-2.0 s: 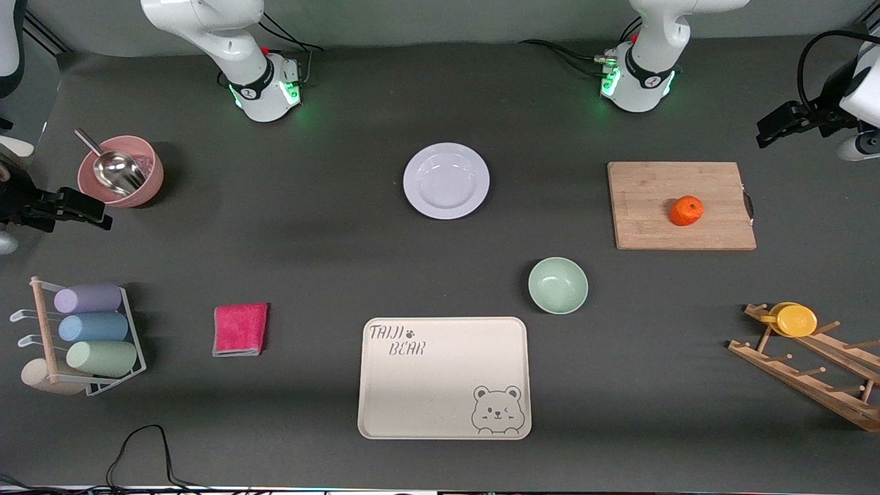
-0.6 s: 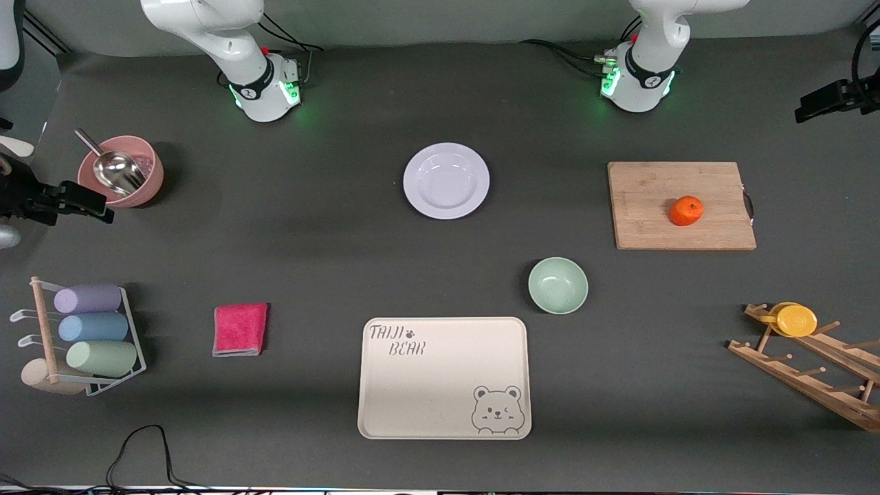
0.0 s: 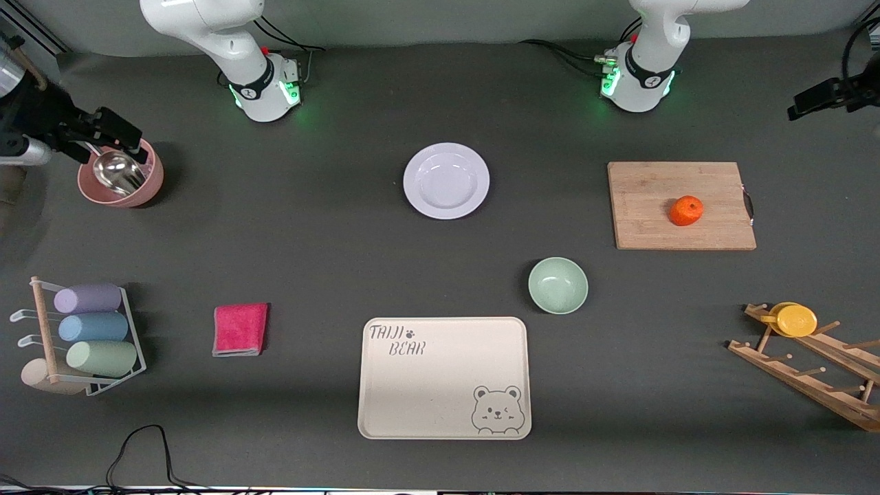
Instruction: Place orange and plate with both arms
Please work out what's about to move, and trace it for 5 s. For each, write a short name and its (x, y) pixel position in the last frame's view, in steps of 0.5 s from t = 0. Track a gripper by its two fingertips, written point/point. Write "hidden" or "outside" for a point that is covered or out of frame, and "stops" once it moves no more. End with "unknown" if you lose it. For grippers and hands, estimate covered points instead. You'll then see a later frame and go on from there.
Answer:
orange: (686, 210) (686, 210) (686, 210) (686, 211) (686, 213) (714, 198) (779, 141) (728, 129) (562, 166) hidden hidden
robot's left gripper: (792, 115)/(846, 107) (728, 155)/(771, 147) (687, 189)/(724, 182) (671, 207)/(706, 202) (673, 208)/(698, 204) (684, 202)/(710, 198) (764, 128)/(802, 122) (703, 122)/(741, 115) (538, 163)/(568, 150) (455, 171)/(480, 158) (438, 169)/(461, 158)
robot's right gripper: (91, 160)/(144, 160) (120, 147)/(167, 145) (214, 168)/(245, 163) (279, 173)/(299, 159) (316, 183)/(327, 165) (340, 196)/(347, 180) (346, 202)/(352, 187) (348, 202)/(354, 189) (353, 200)/(357, 193) stops

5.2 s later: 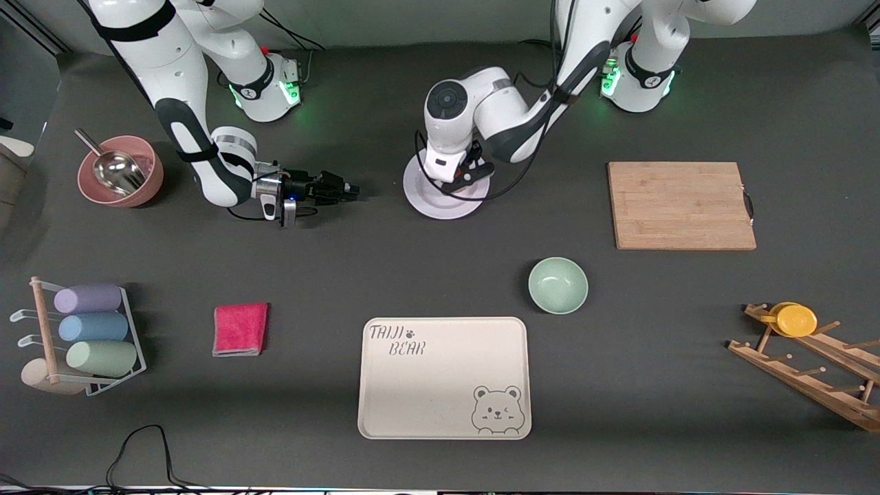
orange: hidden hidden hidden hidden (455, 184) (455, 184) (455, 184) (455, 184) (453, 190) (451, 195) (450, 230)
pale lavender plate: (445, 180) (445, 180) (445, 180) (445, 180) (445, 180) (445, 180) (445, 180) (445, 180) (444, 185) (442, 190) (440, 224)
robot's left gripper: (441, 178)/(463, 167) (441, 186)/(462, 176) (437, 187)/(461, 172) (437, 190)/(465, 172) (494, 214)/(529, 195) (653, 226)/(698, 211) (751, 193)/(804, 186) (763, 184)/(818, 176) (728, 200)/(780, 195) (723, 208)/(773, 203) (729, 212)/(779, 207)
robot's right gripper: (357, 196)/(359, 190) (357, 195)/(360, 190) (357, 195)/(360, 189) (357, 195)/(360, 189) (362, 197)/(364, 192) (388, 198)/(390, 192) (413, 194)/(416, 188) (418, 192)/(420, 187) (418, 193)/(418, 192) (411, 203)/(412, 202) (406, 207)/(406, 206)

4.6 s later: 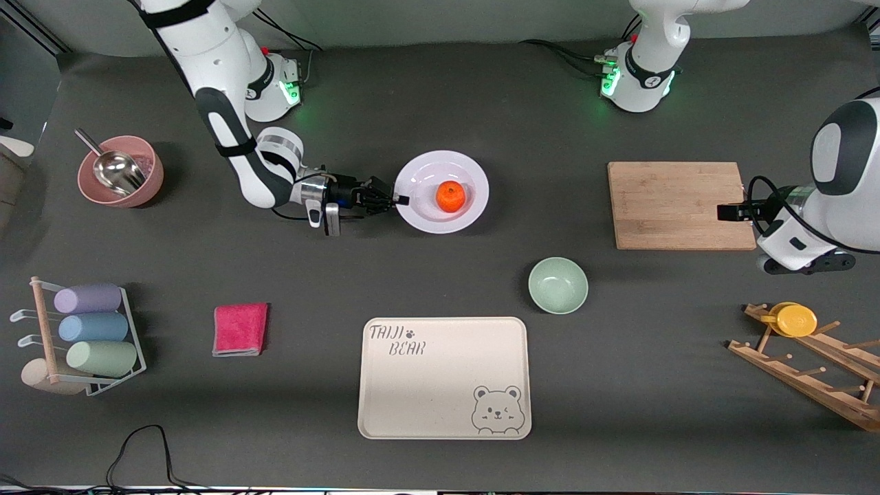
orange: (451, 197) (450, 240) (448, 283) (453, 344) (454, 369) (452, 372) stops
pale lavender plate: (441, 191) (439, 234) (437, 276) (443, 337) (445, 362) (443, 365) stops
robot's right gripper: (410, 202)/(410, 201) (405, 215)/(406, 214) (401, 290)/(402, 290) (406, 357)/(406, 357) (403, 381)/(403, 381) (404, 378)/(404, 378) (405, 376)/(407, 375) (403, 376)/(408, 374) (399, 374)/(405, 372) (363, 378)/(374, 373) (278, 358)/(306, 348)

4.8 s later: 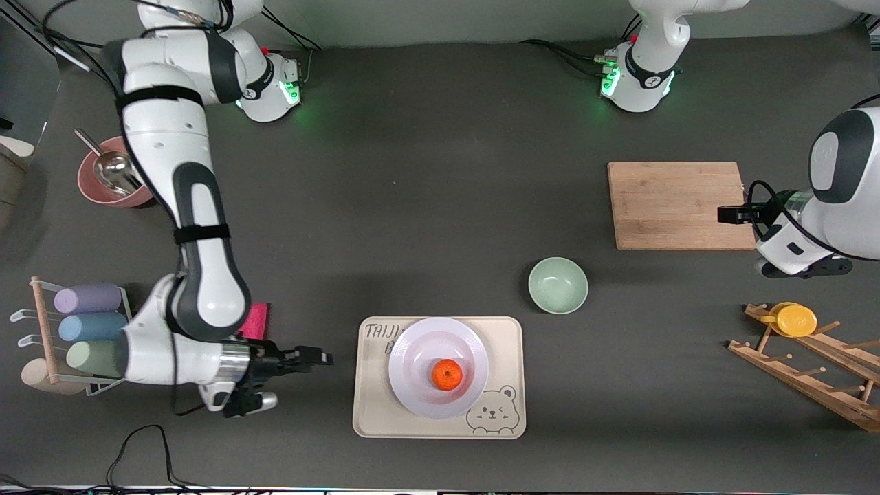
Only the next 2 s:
robot's left gripper: (726, 211)/(776, 207) (726, 210)/(776, 205) (739, 203)/(792, 197) (768, 144)/(828, 136) (758, 123)/(815, 115)
robot's right gripper: (310, 366)/(330, 360) (197, 334)/(238, 322) (103, 274)/(152, 269) (61, 230)/(115, 230) (57, 227)/(110, 228)

